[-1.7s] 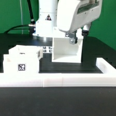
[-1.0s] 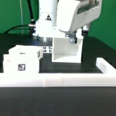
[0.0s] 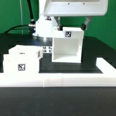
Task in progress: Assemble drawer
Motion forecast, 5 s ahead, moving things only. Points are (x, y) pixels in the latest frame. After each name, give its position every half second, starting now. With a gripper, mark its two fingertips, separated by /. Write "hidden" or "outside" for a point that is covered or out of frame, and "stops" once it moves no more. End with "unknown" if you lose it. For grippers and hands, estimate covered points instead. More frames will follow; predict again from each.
white drawer housing: (68, 45) (68, 45) (68, 45) (68, 45) (68, 45) (66, 45) (65, 45) (66, 47) (72, 51) (78, 54) (78, 53)
gripper: (62, 29)/(82, 29) (63, 17)/(81, 18) (64, 22)/(81, 23) (70, 27)/(87, 27) (70, 34)/(86, 34) (75, 34)/(80, 34) (77, 34)/(78, 34) (79, 36)/(80, 36) (87, 39)/(88, 39) (93, 42)/(95, 41) (95, 41)/(97, 41)

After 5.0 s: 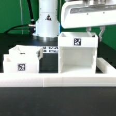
white drawer housing: (78, 53) (81, 53) (85, 52) (90, 54) (94, 55) (94, 56) (93, 56) stops
gripper: (95, 41)/(97, 41) (96, 41)/(97, 41) (95, 41)/(96, 41) (95, 42)/(96, 42) (101, 45)/(101, 45) (102, 46)/(103, 46) (99, 44)/(105, 45) (86, 30)/(100, 27) (83, 31)/(98, 28) (70, 30)/(93, 25) (44, 29)/(68, 26)

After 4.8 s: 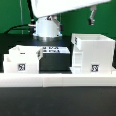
gripper: (60, 30)/(83, 25) (29, 35)/(51, 32) (24, 41)/(46, 38) (21, 53)/(42, 51) (21, 54)/(42, 52) (22, 61)/(42, 59) (23, 65)/(42, 64) (30, 65)/(38, 64) (33, 64)/(35, 64) (33, 64)/(35, 64) (33, 62)/(34, 62)

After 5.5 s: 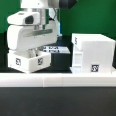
white drawer with knob: (29, 61) (33, 61) (40, 61) (44, 63) (37, 63) (42, 64) (45, 65) (53, 65) (60, 66) (64, 67) (65, 67)
gripper: (35, 59)/(36, 59) (34, 59)/(34, 58) (36, 59)/(36, 59) (41, 60)/(41, 60) (30, 61)/(31, 60) (40, 61)/(40, 61) (40, 62)/(40, 61) (48, 62)/(48, 62) (49, 63)/(49, 62) (54, 64)/(54, 64) (55, 64)/(55, 64)

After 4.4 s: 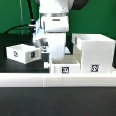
white drawer with knob: (64, 67) (65, 67) (65, 67) (65, 67) (67, 67) (68, 67) (70, 68) (72, 68) stops
gripper: (54, 64)/(54, 64) (55, 64)/(55, 64) (55, 64)/(55, 63) (56, 64)/(56, 63) (59, 64)/(59, 63) (59, 64)/(59, 64) (63, 64)/(63, 64) (63, 66)/(62, 63) (64, 62)/(61, 56) (58, 52)/(56, 47) (48, 61)/(46, 54)

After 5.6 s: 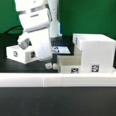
white drawer with knob: (73, 68) (73, 68) (78, 68) (81, 68) (83, 68) (85, 68) (90, 68) stops
gripper: (49, 67)/(48, 59) (55, 69)/(53, 61) (61, 70)/(58, 62) (67, 71)/(65, 63) (66, 72)/(64, 64) (68, 71)/(63, 63) (73, 71)/(67, 62) (62, 70)/(56, 61) (39, 53)/(38, 47) (34, 48)/(34, 42) (29, 48)/(37, 43)

